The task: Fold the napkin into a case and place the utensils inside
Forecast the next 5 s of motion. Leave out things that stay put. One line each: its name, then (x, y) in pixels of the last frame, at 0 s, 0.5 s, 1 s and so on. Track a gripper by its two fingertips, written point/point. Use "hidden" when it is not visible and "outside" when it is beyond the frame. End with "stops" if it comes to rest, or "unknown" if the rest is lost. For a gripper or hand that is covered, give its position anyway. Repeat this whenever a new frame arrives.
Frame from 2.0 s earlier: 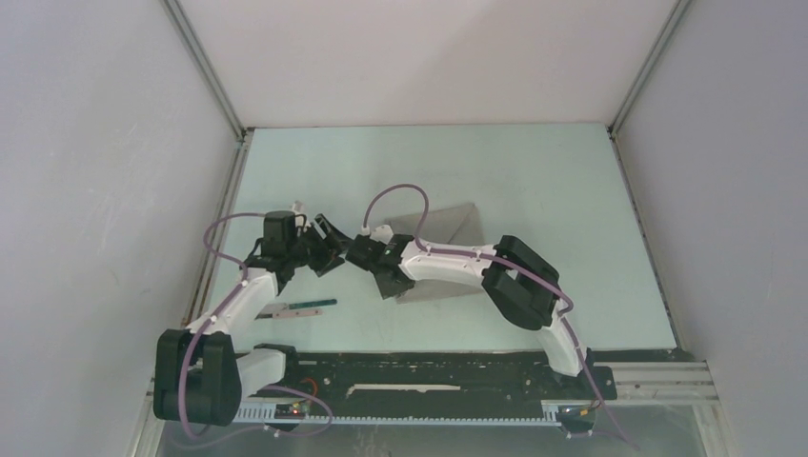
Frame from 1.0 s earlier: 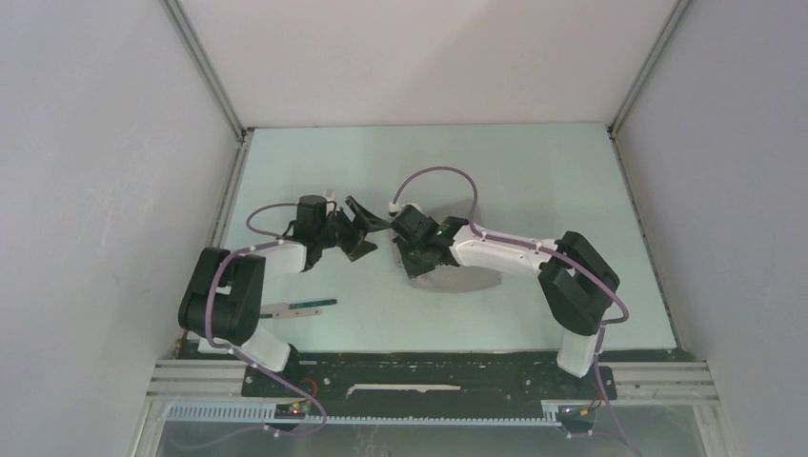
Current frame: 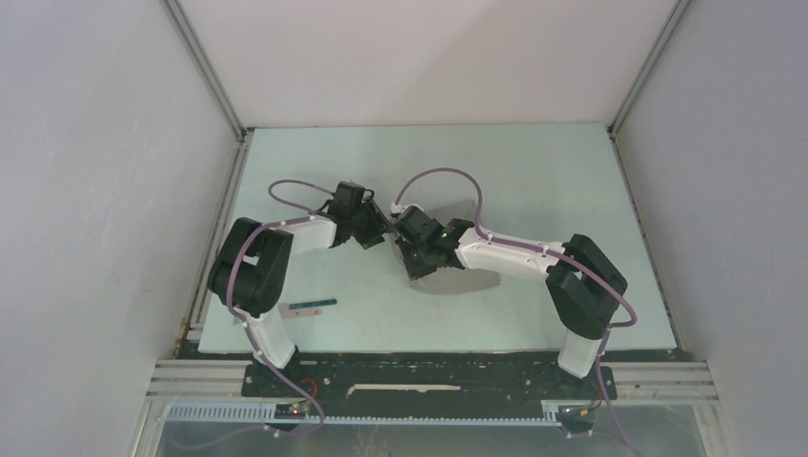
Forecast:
grey cloth napkin: (446, 246) (446, 246) (446, 246) (434, 245) (363, 241) (307, 237) (323, 235) (340, 233) stops
robot's left gripper: (384, 238)/(395, 229) (389, 234)/(402, 224) (390, 231)/(400, 223) (394, 229)/(394, 229) (380, 207)/(380, 207) (279, 162)/(279, 162) (348, 192)/(348, 192) (379, 198)/(381, 197) (357, 177)/(384, 171) (373, 258)/(388, 256) (378, 254)/(388, 253)
robot's right gripper: (412, 274)/(412, 274) (412, 274)/(412, 274) (411, 272)/(411, 272) (411, 272)/(411, 272) (397, 276)/(397, 276) (284, 242)/(284, 242) (360, 240)/(360, 240) (386, 254)/(386, 254) (405, 264)/(420, 267) (394, 261)/(400, 263) (392, 263)/(392, 263)

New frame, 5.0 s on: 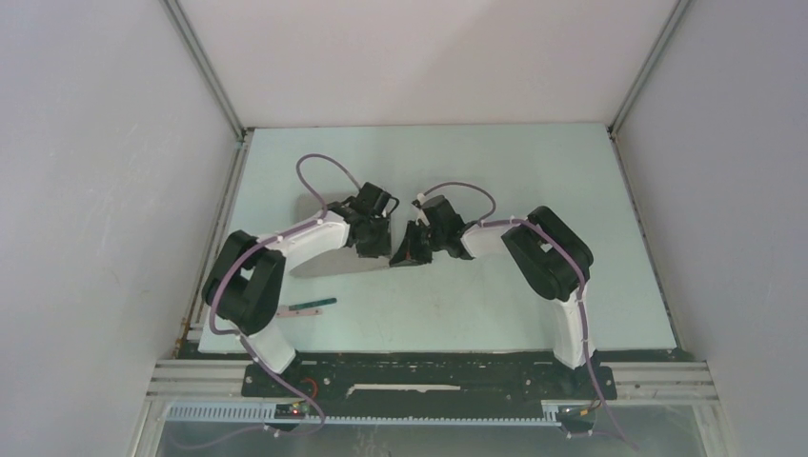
robot's left gripper: (379, 255)/(389, 254) (381, 259)/(390, 259) (386, 262)/(389, 262) (387, 263)/(387, 263) (391, 261)/(391, 261) (370, 249)/(394, 249) (349, 228)/(370, 221) (387, 198)/(387, 198) (384, 189)/(384, 189) (390, 190)/(390, 190) (377, 183)/(391, 166)

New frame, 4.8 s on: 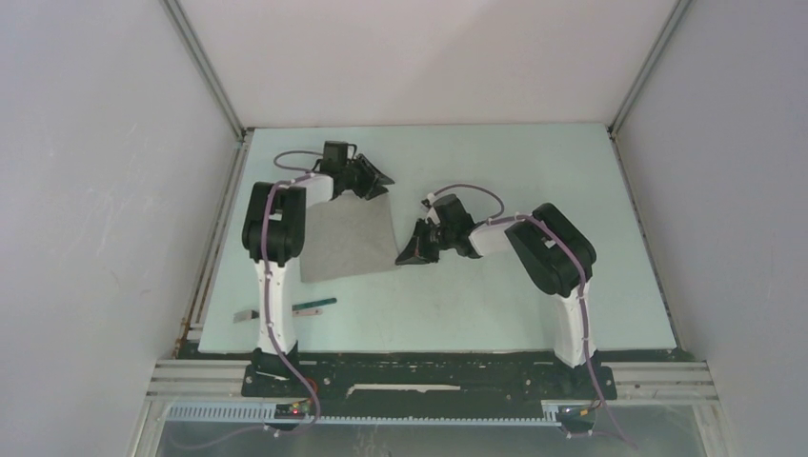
grey cloth napkin: (346, 235) (369, 237) (389, 237) stops
robot's left gripper: (387, 189)/(392, 181) (352, 164)/(372, 148) (342, 231)/(349, 224) (345, 214)/(345, 214) (340, 225)/(340, 225) (332, 218)/(334, 216) (332, 225)/(333, 225) (309, 197)/(319, 188) (301, 203)/(317, 190) stops
robot's right gripper: (399, 260)/(399, 260) (428, 249)/(428, 249) (456, 244)/(459, 245) (440, 225)/(452, 227) (435, 238)/(445, 242) (435, 239)/(445, 244) (439, 240)/(449, 245) (414, 236)/(438, 234) (348, 282)/(366, 270) (351, 290)/(369, 278) (358, 289)/(375, 276)

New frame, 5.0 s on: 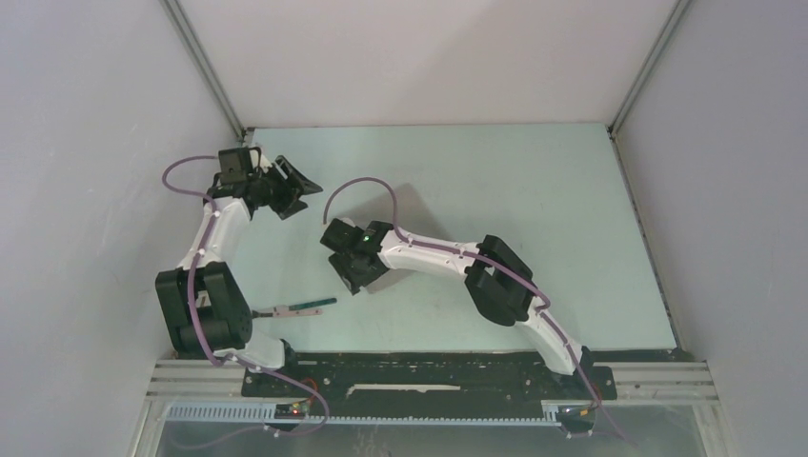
robot's left gripper: (307, 204)/(320, 189) (307, 205)/(321, 187) (307, 205)/(321, 188) (305, 206)/(320, 189) (301, 209)/(316, 191) (300, 209)/(315, 191) (314, 224)/(326, 203) (321, 224)/(329, 211) (329, 234)/(340, 216) (336, 225)/(341, 216) (339, 224)/(340, 223)
robot's right gripper: (358, 289)/(375, 276) (358, 288)/(377, 274) (357, 287)/(376, 275) (360, 287)/(377, 275) (367, 285)/(377, 278) (374, 276)/(374, 276) (384, 268)/(384, 268) (382, 263)/(382, 263) (385, 251)/(385, 251) stops

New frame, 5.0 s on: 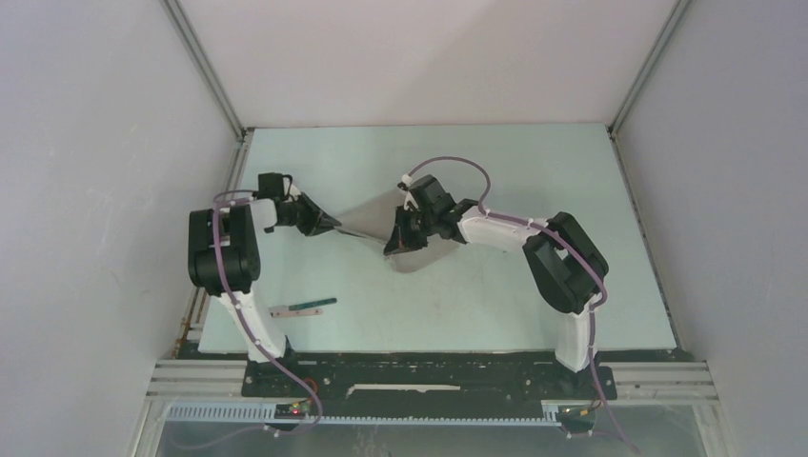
robot's left gripper: (339, 224)/(340, 223) (351, 200)/(351, 200) (358, 200)/(358, 200) (369, 197)/(369, 197) (379, 195)/(380, 194) (385, 197)/(385, 197) (386, 199)/(386, 199) (385, 200)/(386, 200) (385, 200)/(386, 199) (376, 204)/(393, 194) (372, 184)/(374, 183)
robot's right gripper: (388, 251)/(388, 251) (400, 250)/(400, 250) (411, 241)/(411, 241) (414, 245)/(414, 245) (416, 247)/(416, 247) (418, 252)/(418, 252) (419, 252)/(419, 252) (418, 254)/(418, 254) (423, 248)/(437, 248) (406, 256)/(413, 256) (405, 250)/(413, 251)

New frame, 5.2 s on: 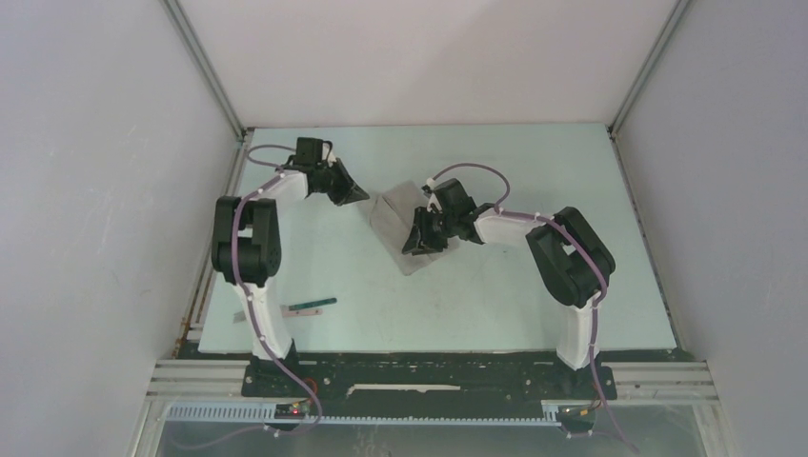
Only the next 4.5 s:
robot's left gripper: (369, 196)/(369, 196) (378, 197)/(378, 197) (381, 197)/(381, 197) (382, 197)/(382, 197) (382, 197)/(382, 197) (383, 197)/(383, 197) (383, 197)/(383, 197) (383, 198)/(383, 198) (378, 191)/(386, 181) (359, 223)/(375, 210)
robot's right gripper: (405, 250)/(412, 251) (403, 251)/(415, 254) (394, 252)/(402, 255) (376, 232)/(385, 238) (370, 227)/(383, 235) (380, 245)/(392, 252) (377, 253)/(389, 260) (389, 259)/(402, 265) (406, 255)/(423, 256) (416, 257)/(430, 255)

